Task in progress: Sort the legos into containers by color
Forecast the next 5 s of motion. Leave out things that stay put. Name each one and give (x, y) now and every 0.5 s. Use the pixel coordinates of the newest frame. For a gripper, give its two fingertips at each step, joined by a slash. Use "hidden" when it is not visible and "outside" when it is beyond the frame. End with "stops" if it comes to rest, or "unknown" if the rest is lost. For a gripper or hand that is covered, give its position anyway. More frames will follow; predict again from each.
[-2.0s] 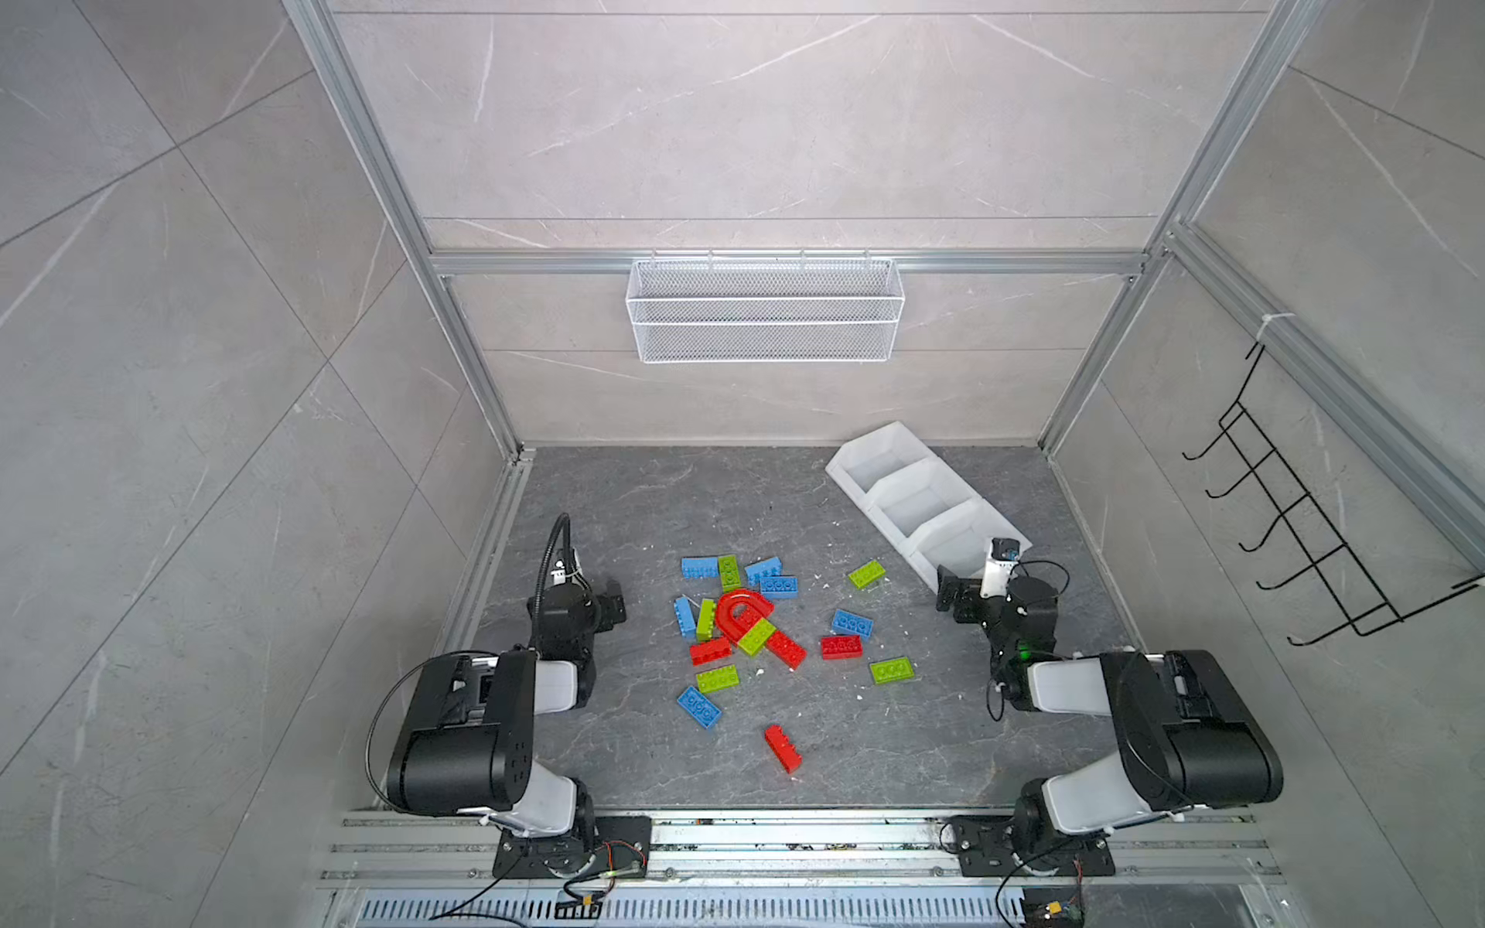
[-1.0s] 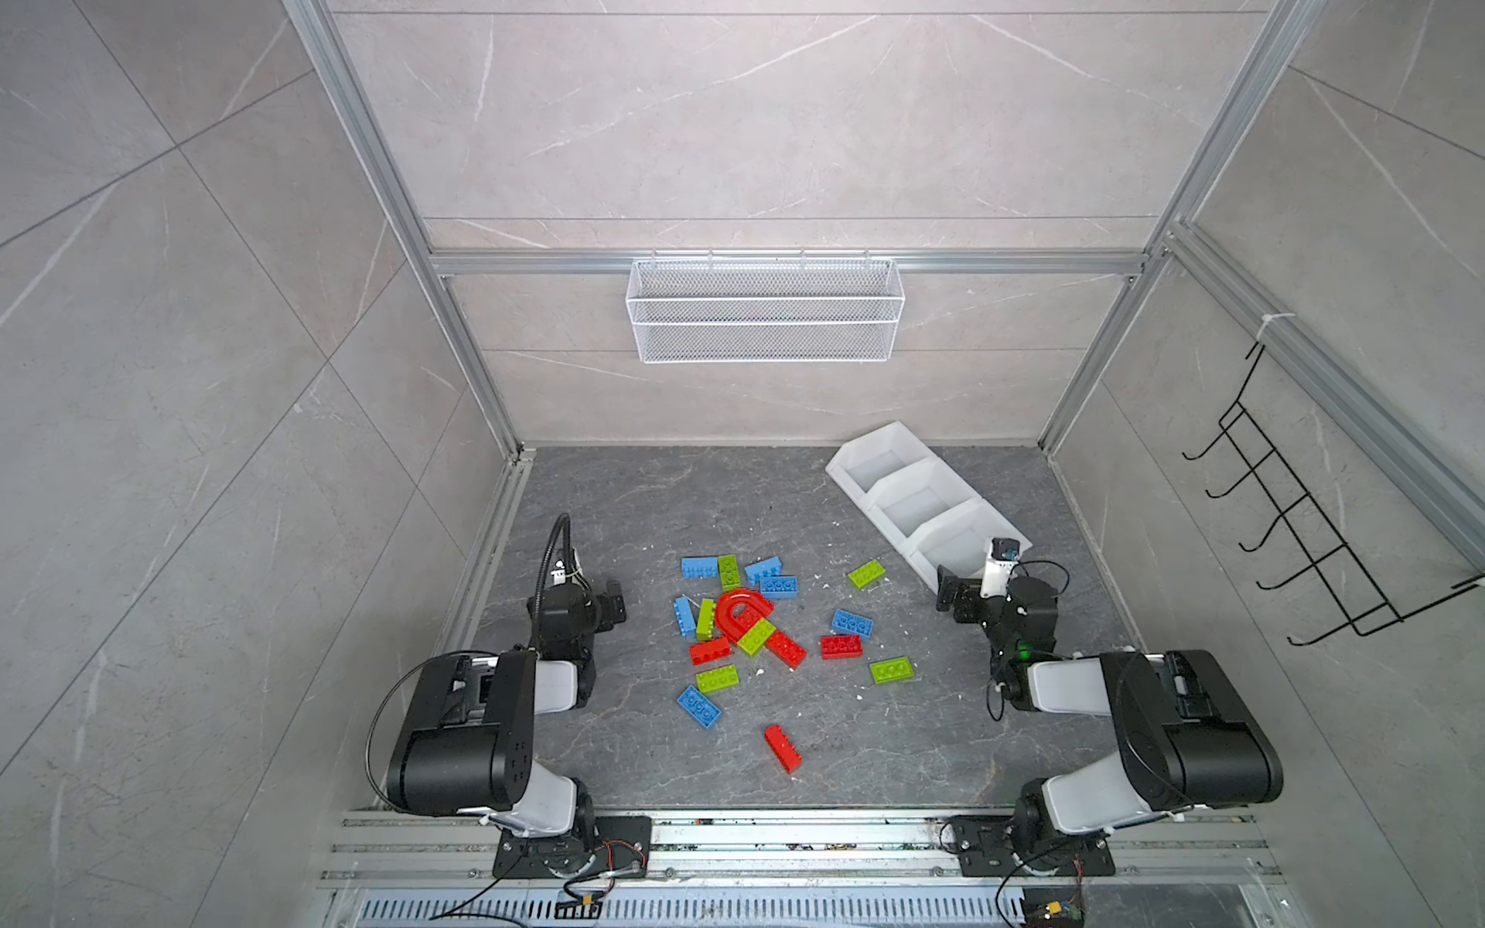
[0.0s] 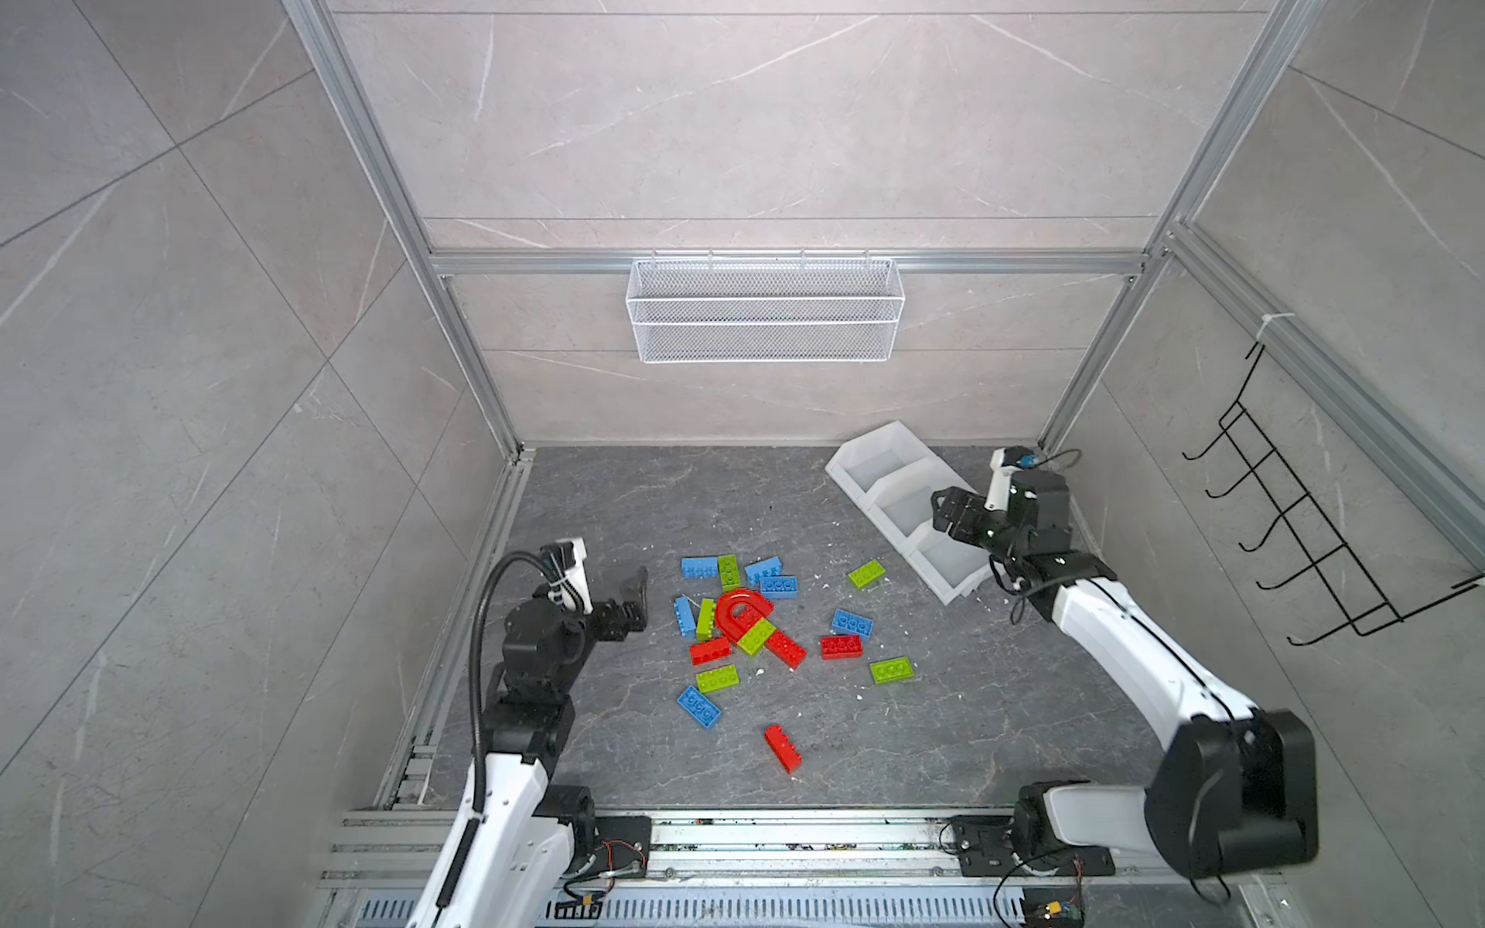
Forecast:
white three-compartment tray: (928, 510) (928, 510) (913, 510) (890, 509) (868, 508) stops
robot's left gripper: (584, 570)/(642, 572) (598, 611)/(653, 614) stops
robot's right gripper: (934, 497)/(977, 511) (911, 523)/(953, 539) (912, 518)/(949, 529) (914, 512)/(929, 515) (891, 515)/(904, 516) (884, 516)/(916, 516) (878, 542)/(921, 542) (855, 589)/(898, 582) (841, 584)/(883, 575) (840, 587)/(877, 579) (851, 598)/(879, 592)

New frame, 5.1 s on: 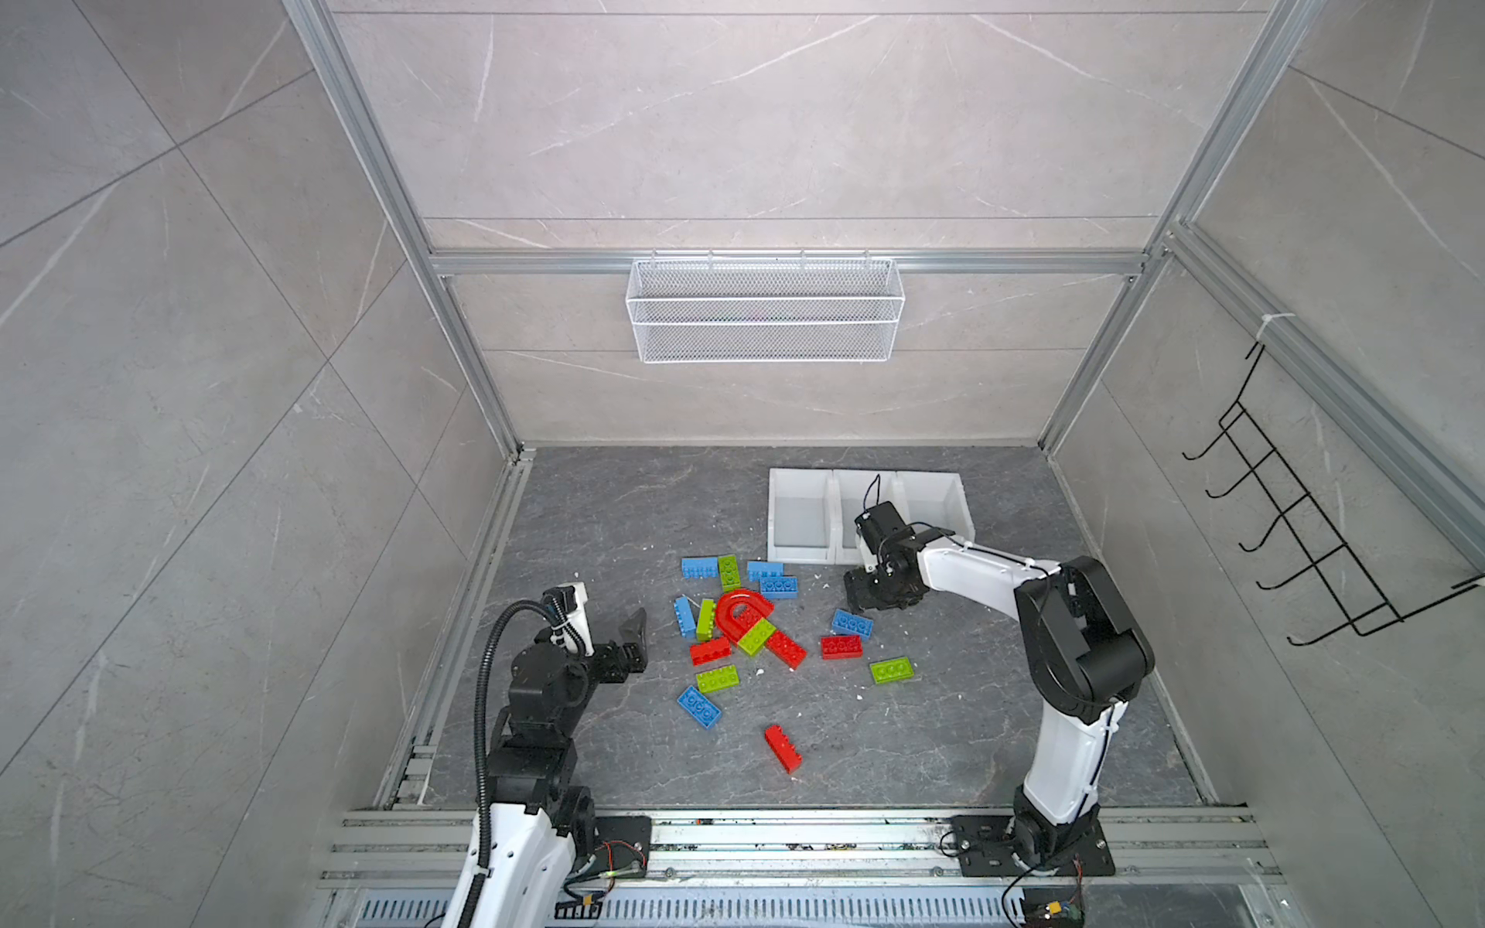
green lego brick: hidden hidden (866, 585) (883, 588) (924, 560) (947, 527) (951, 520) (947, 514) (942, 510) (942, 501) (926, 534)
robot's right gripper: (850, 603)/(886, 597) (832, 579)/(871, 578) (851, 577)/(872, 577) (860, 588)/(877, 587) (907, 545)/(923, 548) (937, 513)/(953, 517) (938, 512)/(954, 515) (934, 505)/(950, 508) (930, 502)/(945, 506) (929, 494)/(944, 497) (923, 504)/(953, 510)

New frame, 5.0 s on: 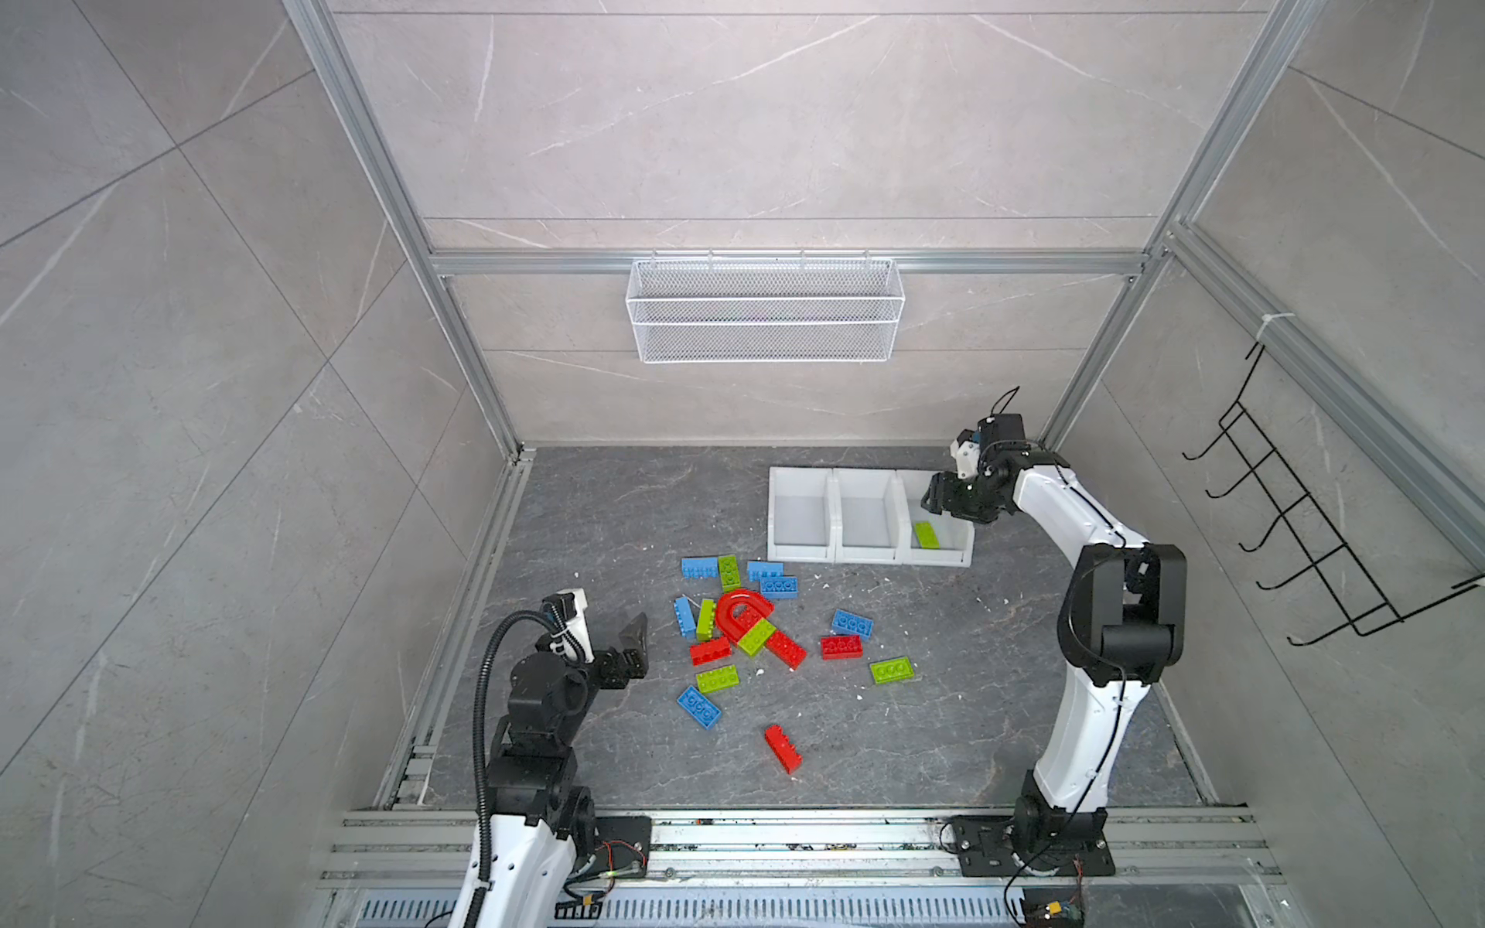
robot's left gripper: (588, 616)/(645, 618) (600, 612)/(654, 619) (640, 603)/(689, 615) (643, 591)/(693, 605) stops
robot's right gripper: (923, 504)/(953, 510) (920, 518)/(959, 524) (861, 621)/(904, 614) (859, 643)/(905, 636) (857, 648)/(904, 643) (853, 667)/(902, 662) (852, 686)/(902, 679) (862, 687)/(918, 680) (871, 684)/(916, 679) (875, 683)/(911, 677) (895, 590)/(931, 592)

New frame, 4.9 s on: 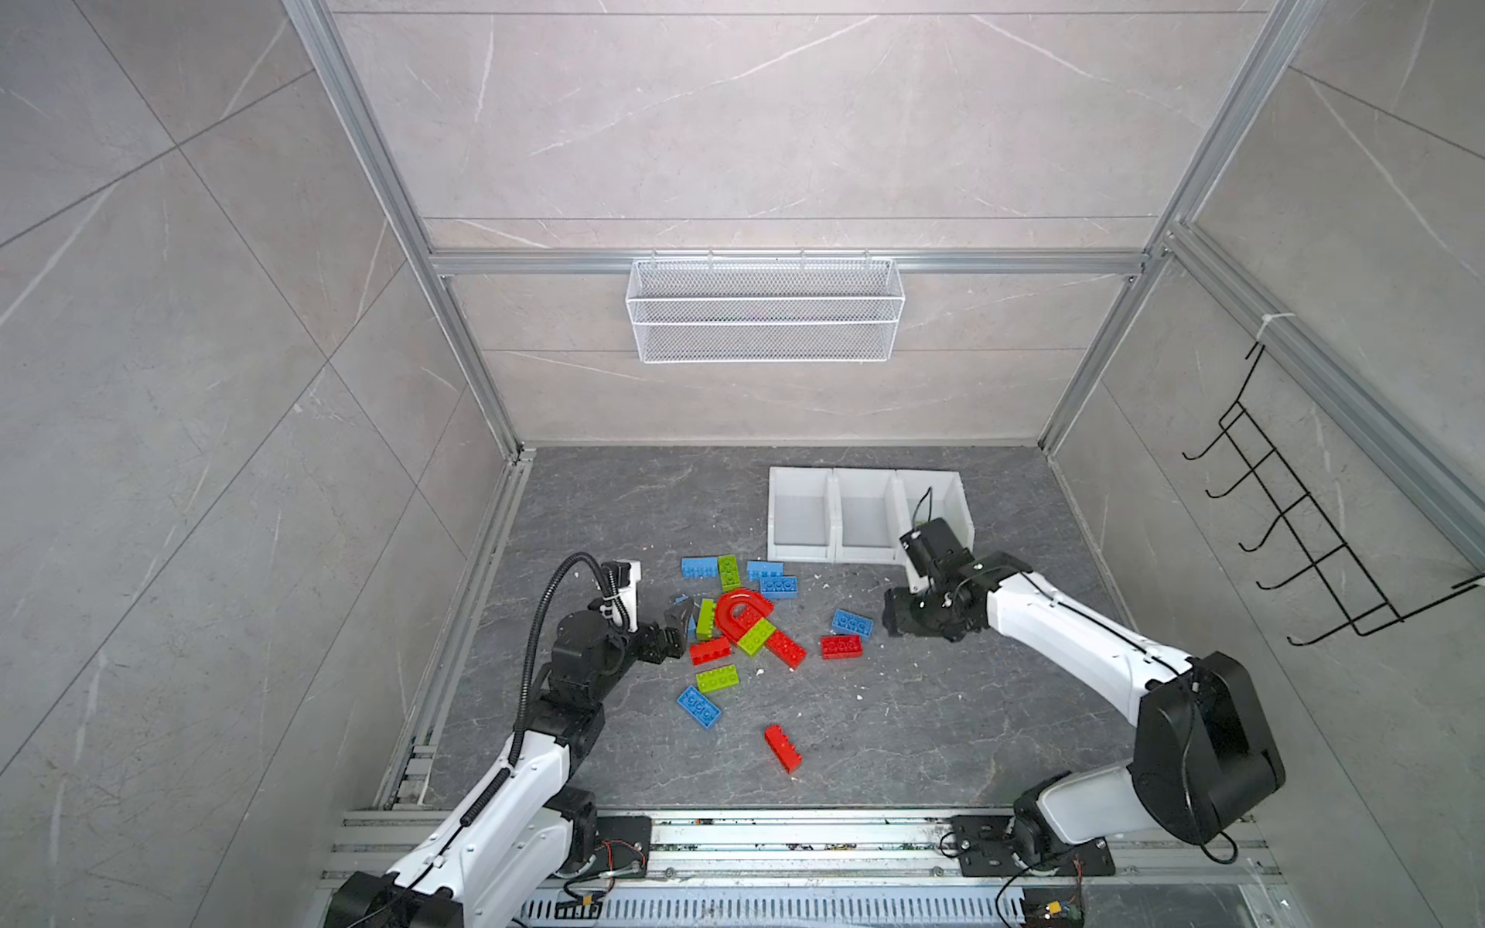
robot's right gripper: (887, 621)/(924, 620) (914, 530)/(947, 535) (923, 516)/(959, 525) (918, 523)/(963, 534) (869, 601)/(916, 601) (861, 621)/(909, 619) (837, 628)/(885, 622) (832, 631)/(878, 625) (828, 628)/(865, 620) (834, 593)/(872, 586) (839, 593)/(877, 587)

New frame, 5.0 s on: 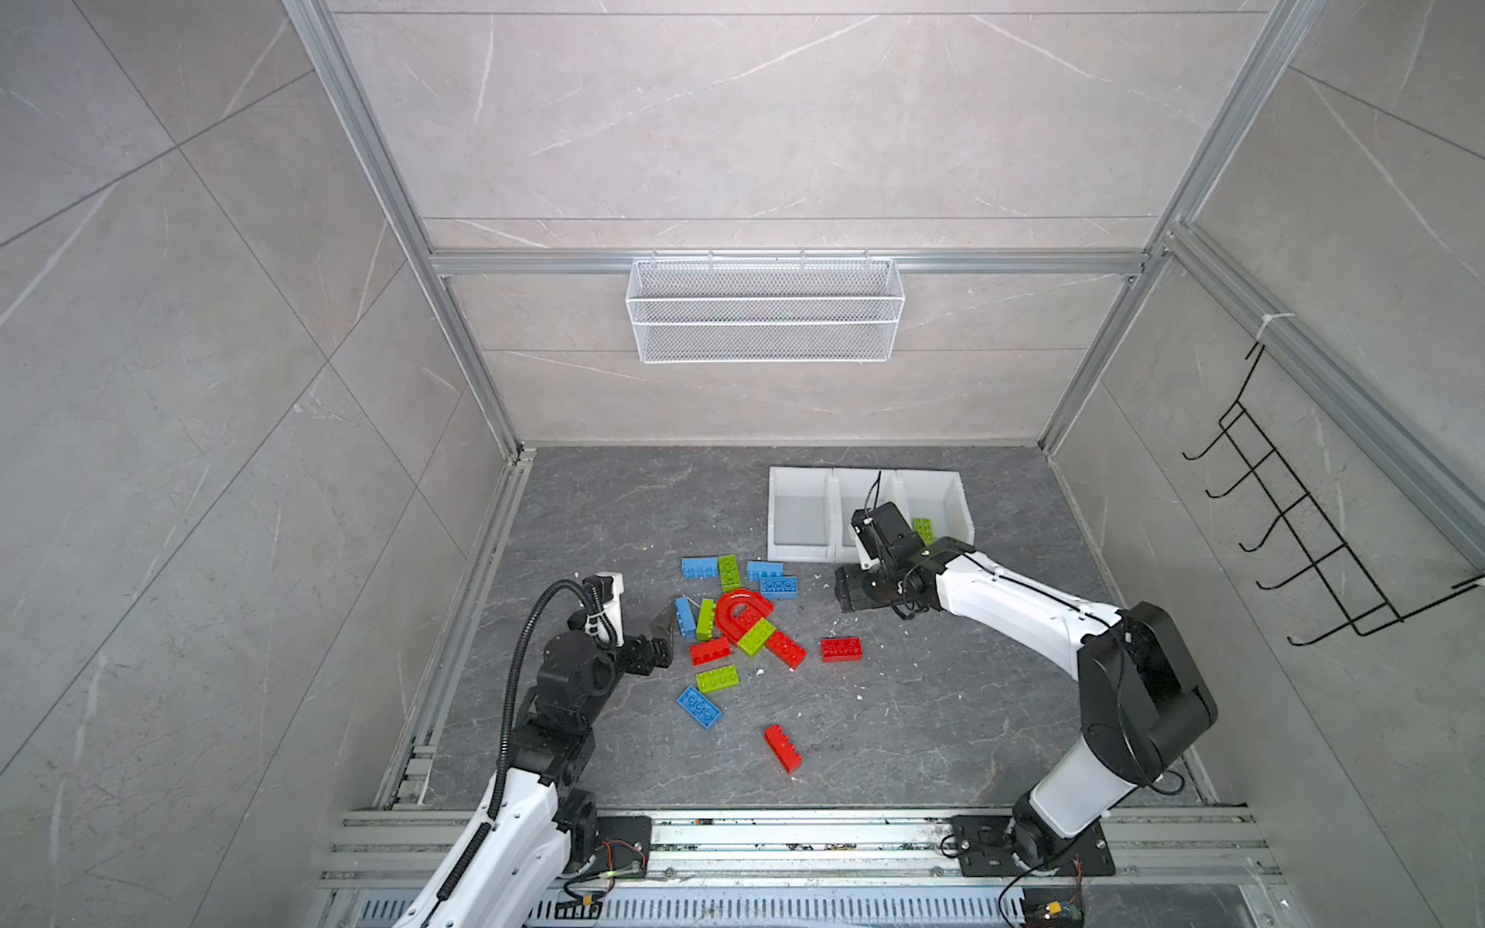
red lego brick: (840, 650) (840, 650) (840, 650) (840, 650) (840, 650) (840, 650) (840, 650) hidden hidden hidden (814, 552)
robot's right gripper: (839, 593)/(877, 587) (852, 545)/(888, 545) (848, 518)/(882, 519) (846, 509)/(881, 510) (851, 512)/(896, 514) (854, 555)/(905, 547) (840, 630)/(894, 616) (822, 658)/(875, 645) (824, 662)/(863, 652) (809, 629)/(844, 620) (792, 537)/(824, 534)

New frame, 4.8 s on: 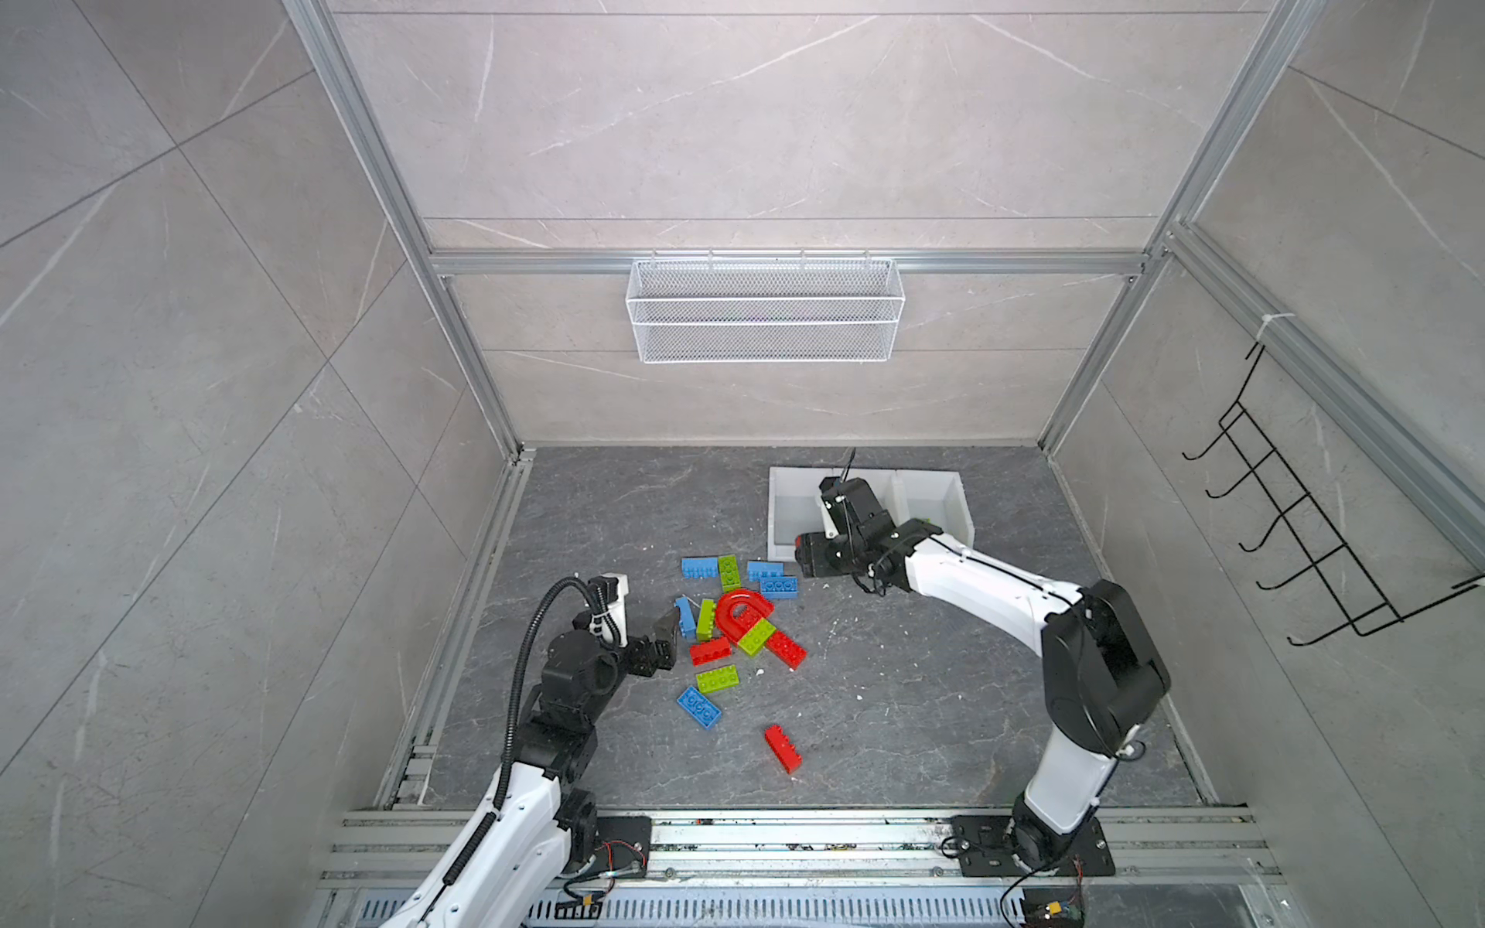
red lego brick: (814, 552) hidden (796, 529) stops
red lego brick: (787, 650) (787, 650) (787, 650) (787, 650) (787, 650) (787, 650) (796, 640) (828, 561) (823, 537) (818, 513) (818, 515)
robot's left gripper: (623, 600)/(678, 611) (623, 599)/(677, 610) (623, 599)/(677, 611) (623, 599)/(678, 610) (624, 598)/(678, 610) (624, 599)/(678, 610) (643, 591)/(694, 602) (678, 574)/(725, 592) stops
robot's right gripper: (798, 555)/(831, 551) (789, 518)/(820, 516) (784, 523)/(826, 520) (785, 602)/(819, 584) (787, 661)/(814, 634) (789, 664)/(809, 643) (799, 655)/(811, 643) (823, 575)/(838, 569) (810, 518)/(826, 516) (807, 512)/(823, 511) (797, 513)/(832, 510)

